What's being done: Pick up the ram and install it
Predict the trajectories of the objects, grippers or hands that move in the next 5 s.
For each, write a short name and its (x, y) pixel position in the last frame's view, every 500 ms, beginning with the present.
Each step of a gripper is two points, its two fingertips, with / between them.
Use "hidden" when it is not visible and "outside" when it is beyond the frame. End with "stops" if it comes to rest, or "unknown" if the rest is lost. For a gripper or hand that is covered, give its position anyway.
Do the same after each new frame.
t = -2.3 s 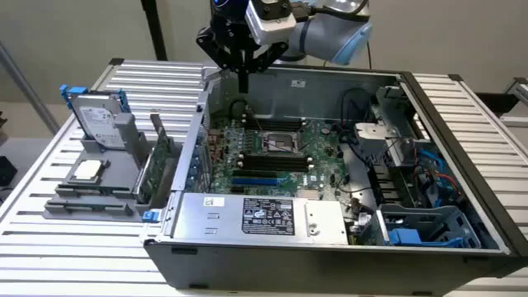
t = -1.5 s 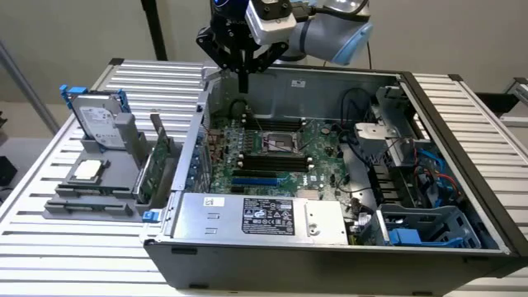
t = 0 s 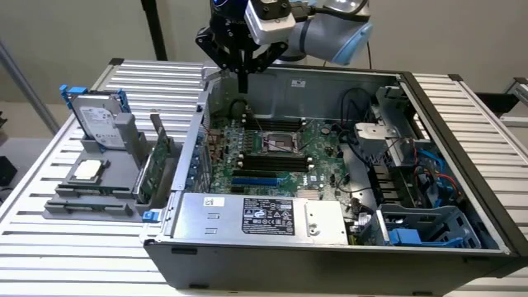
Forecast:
gripper: (243, 88)/(243, 88) (236, 90)/(236, 90) (222, 93)/(222, 93) (206, 95)/(206, 95) (191, 98)/(191, 98) (176, 101)/(176, 101) (160, 103)/(160, 103) (144, 106)/(144, 106) (128, 109)/(128, 109) (112, 113)/(112, 113) (97, 117)/(97, 117)

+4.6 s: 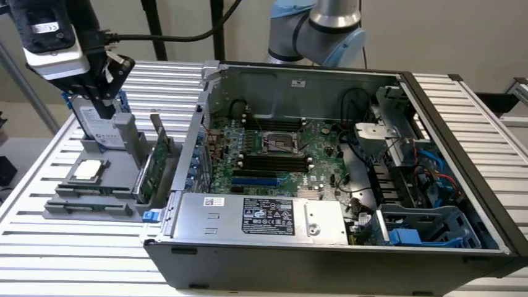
gripper: (109, 114)/(109, 114) (94, 118)/(94, 118) (79, 123)/(79, 123) (66, 128)/(66, 128) (60, 130)/(60, 130) stops

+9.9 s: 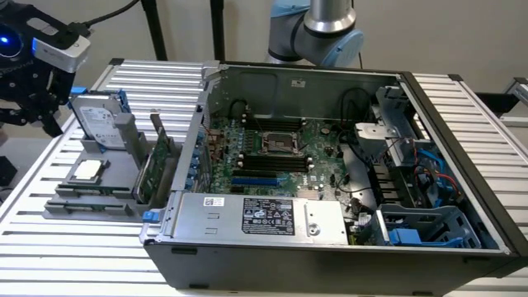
gripper: (54, 132)/(54, 132) (54, 132)/(54, 132) (53, 133)/(53, 133) (53, 133)/(53, 133) (53, 134)/(53, 134) (54, 137)/(54, 137) (54, 143)/(54, 143) (67, 124)/(34, 165) (69, 129)/(37, 171) (71, 134)/(40, 176) (73, 138)/(43, 180)

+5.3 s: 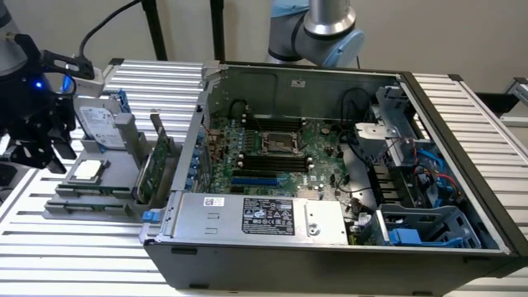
gripper: (74, 140)/(44, 182) (75, 143)/(46, 186) (76, 149)/(48, 192) (77, 153)/(51, 196) (79, 157)/(54, 200) (81, 160)/(57, 204) (84, 163)/(60, 206) (86, 166)/(63, 209) (88, 168)/(66, 211) (90, 172)/(68, 214) (92, 175)/(71, 217)

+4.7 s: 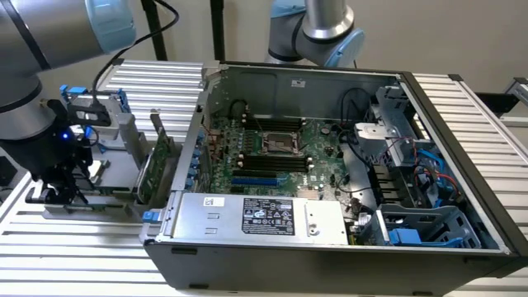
gripper: (91, 173)/(70, 215) (92, 176)/(72, 218) (94, 179)/(74, 221) (95, 182)/(76, 224) (96, 184)/(77, 225) (96, 184)/(77, 225) (96, 184)/(76, 225) (89, 207)/(89, 207) stops

